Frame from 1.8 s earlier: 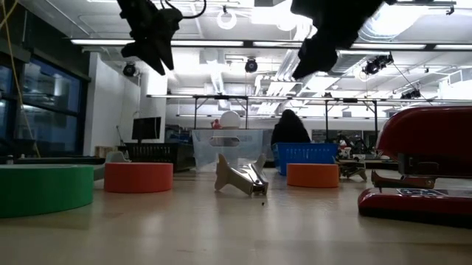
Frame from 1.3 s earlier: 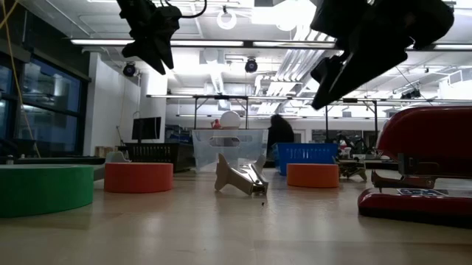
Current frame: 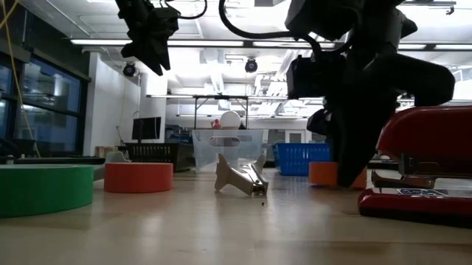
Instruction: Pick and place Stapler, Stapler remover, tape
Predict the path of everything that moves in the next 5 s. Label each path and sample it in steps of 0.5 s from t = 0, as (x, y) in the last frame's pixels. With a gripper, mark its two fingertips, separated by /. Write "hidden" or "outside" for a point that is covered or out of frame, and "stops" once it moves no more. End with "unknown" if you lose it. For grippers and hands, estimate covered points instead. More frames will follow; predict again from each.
orange tape roll: (337, 175) (296, 88) (239, 16) (227, 0) hidden hidden hidden hidden hidden hidden hidden
robot's left gripper: (162, 75)/(168, 70) (163, 74)/(170, 69) (189, 58)/(194, 49) (216, 5)/outside outside outside outside outside outside outside outside
robot's right gripper: (339, 186)/(336, 186) (293, 90)/(292, 92) (232, 12)/(232, 15) outside outside outside outside outside outside outside outside

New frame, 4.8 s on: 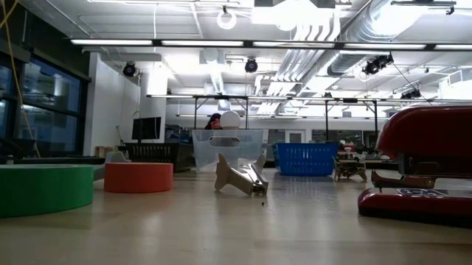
orange tape roll: hidden hidden hidden (181, 68) (161, 117) (157, 135) (156, 139) stops
robot's left gripper: outside outside outside (178, 77)/(179, 76) (154, 122)/(155, 121) (150, 138)/(151, 138) (148, 142)/(149, 142) (151, 145)/(152, 145) stops

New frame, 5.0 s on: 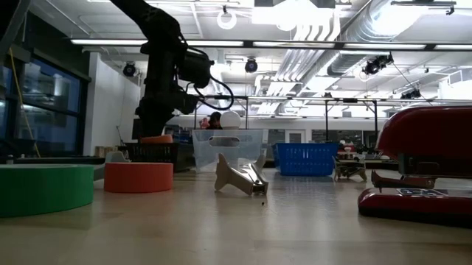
orange tape roll: (157, 142) (157, 150) (157, 154) stops
robot's left gripper: (152, 146)/(152, 146) (147, 155)/(148, 155) (151, 154)/(154, 154) (163, 133)/(167, 132) (177, 101)/(180, 100) (175, 79)/(177, 77) (175, 76)/(177, 73) (173, 73)/(175, 69) (166, 49)/(168, 43) (163, 42)/(164, 35) (163, 41)/(164, 34)

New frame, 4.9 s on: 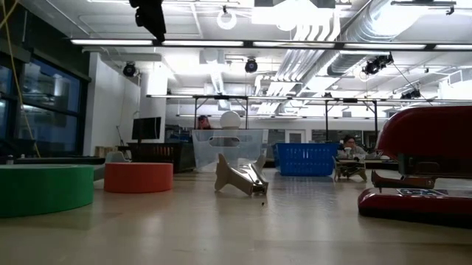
red stapler: (424, 166) (424, 166) (424, 166) (424, 166) (420, 165) (393, 104) (361, 83) (327, 89) (300, 99) (305, 126) (303, 141)
robot's right gripper: outside outside outside outside outside outside/(471, 164) (367, 92)/(382, 104) (306, 92)/(324, 96) (289, 110)/(306, 111) (286, 131)/(304, 131) (289, 154)/(308, 156)

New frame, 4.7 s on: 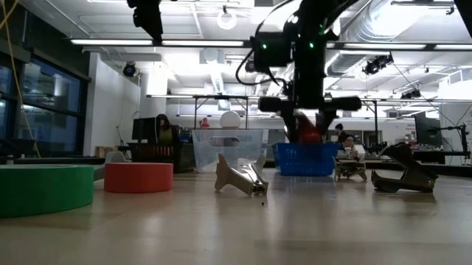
robot's right gripper: (295, 145)/(313, 146) (288, 154)/(307, 156) (289, 154)/(323, 156) (292, 121)/(324, 126) (296, 85)/(325, 94) (301, 70)/(327, 83) (331, 79)/(362, 88) (332, 108)/(370, 110) (328, 146)/(374, 147) (329, 170)/(375, 168) (331, 174)/(365, 173)

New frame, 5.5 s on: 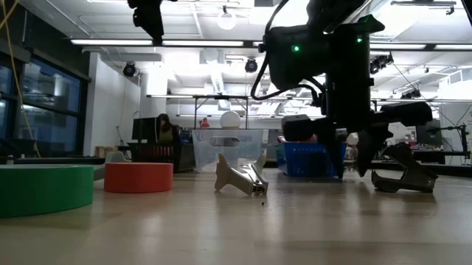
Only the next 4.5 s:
beige metal staple remover: (350, 165) (358, 169) (349, 160) (322, 140) (274, 109) (243, 96) (237, 113) (232, 130) (231, 144) (233, 163)
robot's right gripper: (343, 175)/(360, 173) (353, 181)/(365, 179) (348, 176)/(359, 175) (321, 137)/(331, 138) (253, 87)/(260, 92) (244, 96)/(248, 99) (234, 116)/(236, 117) (234, 133)/(237, 132) (234, 133)/(238, 132) (235, 135)/(241, 134)

